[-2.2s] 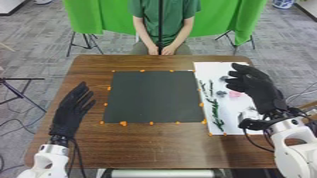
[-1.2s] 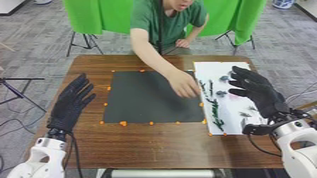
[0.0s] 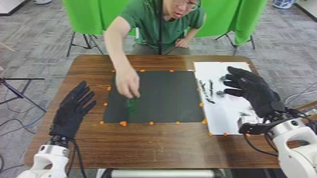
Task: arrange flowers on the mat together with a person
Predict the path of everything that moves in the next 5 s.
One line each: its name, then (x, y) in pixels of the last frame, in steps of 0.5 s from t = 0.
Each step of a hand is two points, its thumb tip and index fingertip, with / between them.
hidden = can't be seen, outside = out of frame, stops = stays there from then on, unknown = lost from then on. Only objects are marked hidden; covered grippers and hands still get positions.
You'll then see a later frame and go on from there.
green leafy sprig: (131, 103) (124, 110) stops
right robot hand: (224, 91)/(223, 83) (227, 92)/(226, 84) (228, 91)/(226, 84) (229, 90)/(227, 84) (241, 93)/(246, 91) (258, 101)/(277, 99) (259, 114)/(280, 108) (256, 122)/(272, 114) (256, 122)/(267, 114) (256, 118)/(270, 110) (256, 117)/(272, 109)
human hand on the left: (137, 91)/(139, 97) (129, 105)/(121, 108) (137, 77)/(131, 81) (145, 49)/(142, 54) (148, 38)/(147, 44) stops

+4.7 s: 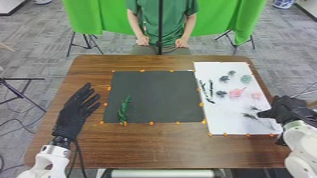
thin branching stem with buds: (259, 118) (259, 118) (260, 117) (251, 109) (203, 99) (169, 101) (156, 105) (149, 108) (151, 109) stops
left robot hand: (100, 104)/(100, 95) (100, 104)/(99, 95) (99, 104)/(98, 95) (99, 105)/(98, 96) (99, 106)/(98, 98) (103, 107)/(102, 99) (107, 106)/(107, 98) (110, 106)/(110, 98) (109, 106)/(109, 98) (104, 108)/(103, 100) (99, 111)/(98, 103)
right robot hand: (257, 115)/(272, 106) (256, 119)/(273, 112) (255, 121)/(269, 114) (246, 111)/(254, 106) (199, 100)/(204, 95) (166, 101)/(166, 94) (154, 106)/(153, 99) (145, 108)/(148, 101) (142, 103)/(150, 96) (176, 87)/(179, 80) (223, 86)/(222, 80)

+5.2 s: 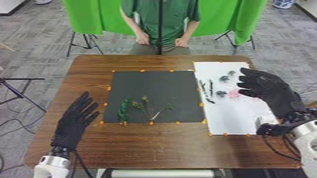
dark forked sprig: (207, 91) (207, 91) (207, 91) (206, 88) (176, 106) (177, 108) stops
left robot hand: (99, 112)/(98, 104) (99, 111)/(98, 103) (100, 110)/(99, 101) (100, 111)/(99, 102) (100, 111)/(99, 102) (100, 111)/(99, 103) (100, 112)/(99, 104) (100, 113)/(99, 104) (101, 113)/(100, 105) (104, 116)/(104, 107) (105, 116)/(104, 107)
right robot hand: (238, 91)/(237, 85) (232, 93)/(231, 87) (226, 95)/(224, 89) (224, 98)/(223, 92) (222, 100)/(221, 93) (221, 100)/(219, 93) (218, 100)/(218, 92) (214, 100)/(214, 90) (206, 103)/(199, 85) (217, 103)/(215, 90) (218, 101)/(218, 88)
human hand on the left: (149, 39)/(148, 44) (178, 63)/(176, 70) (208, 88)/(204, 96) (203, 86)/(203, 91) (178, 102)/(175, 108) (175, 96)/(170, 100) (161, 65)/(158, 70) (150, 41)/(148, 46) stops

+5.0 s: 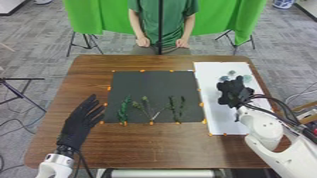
blue flower: hidden (222, 90) (222, 90) hidden hidden hidden hidden hidden hidden (107, 117) (107, 117)
left robot hand: (105, 116)/(104, 107) (105, 115)/(104, 106) (105, 115)/(104, 106) (99, 114)/(98, 105) (91, 111)/(91, 103) (84, 109)/(84, 101) (85, 106)/(85, 98) (87, 104)/(87, 96) (89, 103)/(89, 94) (91, 102)/(92, 93) (92, 103)/(91, 95)
right robot hand: (218, 101)/(218, 88) (220, 97)/(220, 84) (220, 98)/(220, 85) (197, 92)/(197, 81) (169, 86)/(167, 75) (140, 79)/(138, 69) (117, 99)/(113, 89) (108, 108)/(104, 96) (108, 108)/(104, 95) (108, 108)/(104, 93) (143, 94)/(139, 83)

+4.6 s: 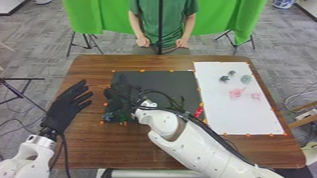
large pink flower: (237, 93) (237, 93) (237, 93) (237, 93) (237, 93) (237, 93) (237, 93) (226, 89) (183, 77) (152, 83) (128, 89)
left robot hand: (92, 101)/(92, 93) (92, 104)/(91, 95) (92, 106)/(90, 97) (92, 106)/(90, 98) (93, 106)/(92, 98) (94, 107)/(93, 99) (95, 108)/(94, 99) (95, 106)/(93, 98) (96, 107)/(95, 99) stops
right robot hand: (107, 108)/(105, 93) (152, 91)/(148, 80) (197, 74)/(192, 67) (234, 79)/(231, 73) (246, 94)/(246, 87) (243, 99)/(242, 93) (237, 100)/(236, 94) (236, 99)/(235, 93) (236, 99)/(235, 93) (233, 100)/(232, 95) (229, 101)/(228, 95)
human hand on the left: (150, 42)/(148, 46) (149, 41)/(148, 46) (149, 41)/(148, 46) (148, 42)/(147, 47) (136, 41)/(136, 47) (175, 59)/(175, 67) (239, 86)/(237, 95) (226, 86)/(224, 93) (179, 73)/(178, 79) (150, 70)/(146, 75) (130, 62)/(124, 66)

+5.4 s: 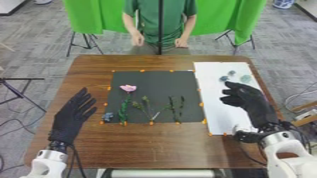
small pink flower: hidden (256, 96) (256, 96) (256, 96) (256, 96) (236, 92) (185, 80) (150, 89) (136, 98) (136, 98) (136, 95)
right robot hand: (220, 99)/(222, 91) (239, 78)/(239, 64) (260, 82)/(263, 68) (259, 93)/(263, 83) (256, 98)/(258, 89) (236, 94)/(235, 87) (187, 82)/(184, 75) (153, 91)/(148, 84) (138, 100)/(132, 92) (138, 102)/(132, 90) (136, 101)/(132, 87)
human hand on the left: (143, 40)/(140, 45) (147, 45)/(144, 50) stops

